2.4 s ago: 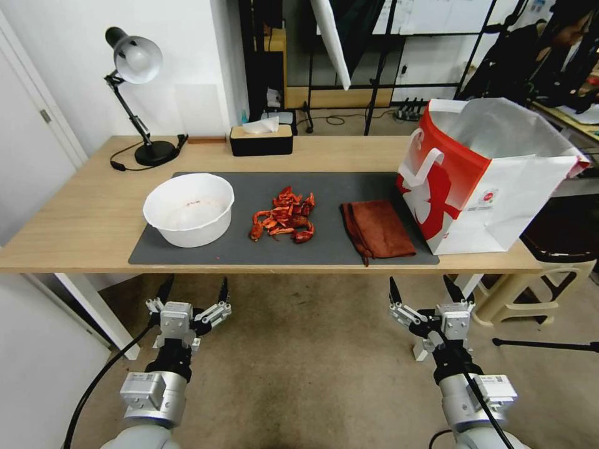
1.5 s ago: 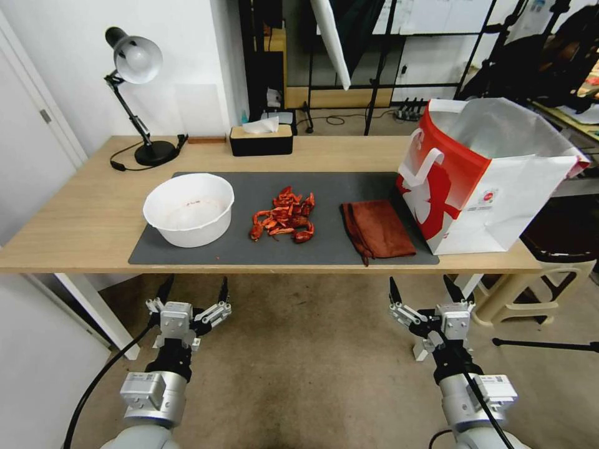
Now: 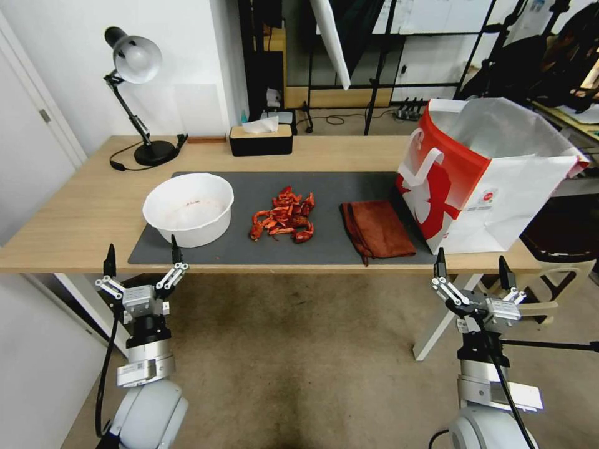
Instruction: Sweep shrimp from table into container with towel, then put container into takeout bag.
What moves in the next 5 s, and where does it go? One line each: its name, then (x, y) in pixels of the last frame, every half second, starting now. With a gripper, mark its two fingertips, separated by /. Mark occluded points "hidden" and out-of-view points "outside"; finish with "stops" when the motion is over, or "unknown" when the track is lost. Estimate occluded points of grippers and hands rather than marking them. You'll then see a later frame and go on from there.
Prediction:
robot's left gripper: (114, 246)/(172, 237) (113, 216)/(170, 216) (108, 193)/(161, 203) (92, 168)/(143, 191) (106, 171)/(143, 207) (119, 187)/(137, 228) (131, 207)/(127, 247) (133, 210)/(121, 248) (150, 199)/(137, 236) (163, 203)/(143, 237) (167, 205)/(139, 234)
robot's right gripper: (501, 258)/(443, 250) (502, 259)/(443, 252) (498, 259)/(440, 252) (497, 260)/(441, 253) (496, 256)/(441, 248) (496, 253)/(442, 245) (497, 252)/(443, 243) (495, 252)/(443, 242) (499, 253)/(446, 243) (502, 255)/(449, 244) (511, 257)/(457, 245)

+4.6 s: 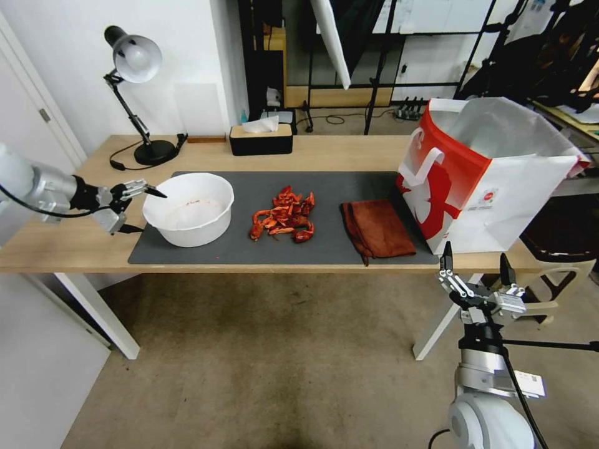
white plastic container: (189, 210) (189, 210) (189, 210) (189, 210) (190, 209) (192, 206) (198, 203) (217, 206) (230, 234) (229, 274) (225, 297)
robot's left gripper: (163, 199)/(141, 232) (167, 209)/(137, 238) (177, 216)/(145, 242) (182, 222)/(151, 244) (171, 228)/(158, 237) (160, 232)/(160, 232) (165, 223)/(165, 223) (183, 223)/(182, 223) (198, 244)/(197, 244) (191, 291)/(191, 291) (186, 311)/(186, 311)
robot's right gripper: (502, 255)/(449, 244) (512, 259)/(458, 246) (511, 258)/(457, 245) (517, 259)/(463, 246) (521, 260)/(466, 246) (520, 259)/(466, 245) (518, 257)/(464, 243) stops

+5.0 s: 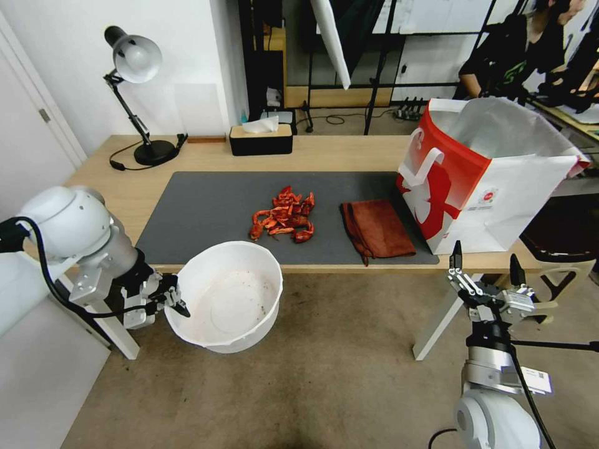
white plastic container: (225, 297) (227, 307) (237, 320) (245, 329) (247, 331) (253, 331) (257, 330) (264, 324) (269, 318) (276, 314) (284, 308)
robot's left gripper: (186, 311)/(186, 311) (189, 324)/(189, 324) (197, 335)/(197, 335) (207, 346)/(207, 346) (210, 348)/(210, 348) (214, 349)/(213, 349) (216, 349)/(216, 349) (227, 338)/(227, 339) (230, 335)/(229, 335) (240, 325)/(240, 325) (247, 318)/(247, 318)

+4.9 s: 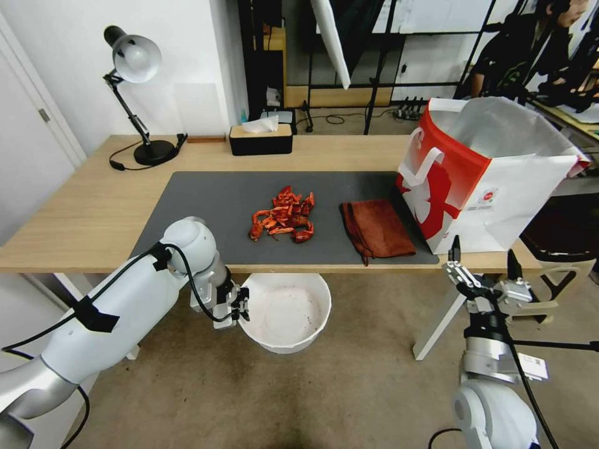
white plastic container: (284, 307) (285, 311) (286, 311) (295, 310) (297, 310) (298, 311) (298, 311) (299, 308) stops
robot's left gripper: (247, 318)/(247, 318) (248, 321)/(248, 321) (249, 323)/(249, 323) (257, 320)/(257, 320) stops
robot's right gripper: (512, 252)/(460, 238) (486, 233)/(436, 222) (459, 220)/(412, 213) (450, 218)/(405, 212) (427, 212)/(386, 206) (418, 212)/(377, 207) (411, 217)/(372, 214) (405, 221)/(367, 220) (398, 223)/(361, 223) (396, 225)/(359, 226) (393, 227)/(356, 227)

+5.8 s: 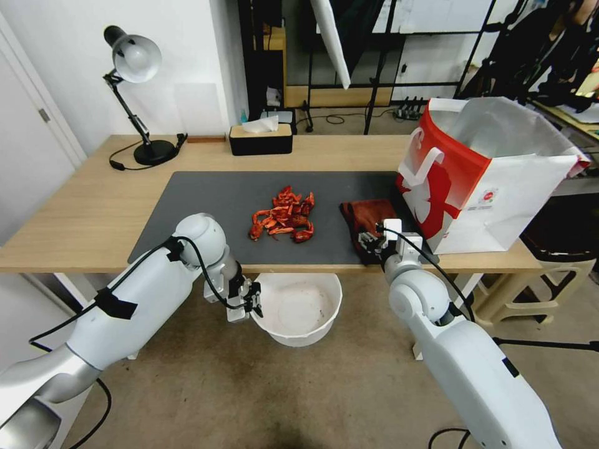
white plastic container: (296, 301) (298, 300) (299, 301) (297, 302) (293, 303) (292, 304) (287, 301) (286, 302) (280, 302) (285, 302) (289, 302)
reddish-brown towel: (374, 229) (372, 226) (367, 213) (358, 186) (352, 167) (345, 164) (333, 162) (326, 163) (317, 173) (315, 178) (313, 184)
robot's left gripper: (260, 315)/(260, 315) (263, 313)/(263, 313) (264, 314)/(264, 314) (259, 315)/(259, 315) (258, 316)/(258, 316) (258, 318)/(257, 318) (252, 315)/(252, 316) (252, 316)/(252, 316) (247, 317)/(246, 317) (253, 315)/(253, 315) (259, 316)/(259, 316)
robot's right gripper: (387, 228)/(362, 228) (378, 227)/(374, 227) (373, 215)/(370, 215) (370, 184)/(366, 183) (364, 167)/(361, 167) (356, 161)/(353, 161) (343, 159)/(340, 160) (337, 157)/(335, 158) (328, 165)/(325, 166) (327, 176)/(325, 176) (323, 180)/(321, 181)

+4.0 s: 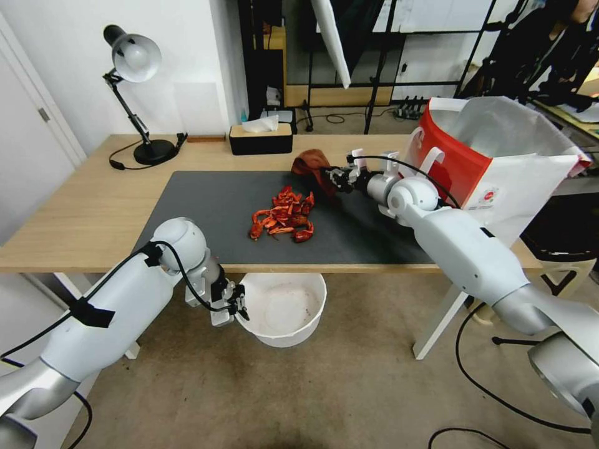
white plastic container: (280, 302) (285, 302) (289, 302) (293, 301) (295, 298) (292, 294) (285, 290) (285, 289) (286, 289) (292, 291) (293, 295)
reddish-brown towel: (317, 173) (315, 178) (313, 184) (311, 190) (309, 196) (308, 200) (307, 204) (310, 210) (313, 215) (314, 217) (314, 220)
pile of red shrimp: (285, 216) (285, 216) (285, 216) (284, 217) (282, 220) (280, 224) (279, 227) (277, 231) (276, 234) stops
robot's left gripper: (247, 317)/(246, 317) (253, 315)/(253, 315) (259, 316)/(259, 316) (255, 315)/(255, 315) (257, 315)/(257, 315) (259, 311)/(259, 311) (251, 304)/(251, 304) (248, 303)/(248, 303) (249, 301)/(249, 301) (255, 305)/(255, 305) (257, 309)/(257, 309)
robot's right gripper: (328, 165)/(325, 166) (327, 176)/(325, 176) (323, 180)/(321, 181) (317, 186)/(315, 187) (316, 188)/(314, 189) (314, 194)/(312, 195) (312, 200)/(310, 201) (317, 208)/(314, 209) (318, 213)/(315, 214) (320, 215)/(317, 217) (319, 218)/(316, 219)

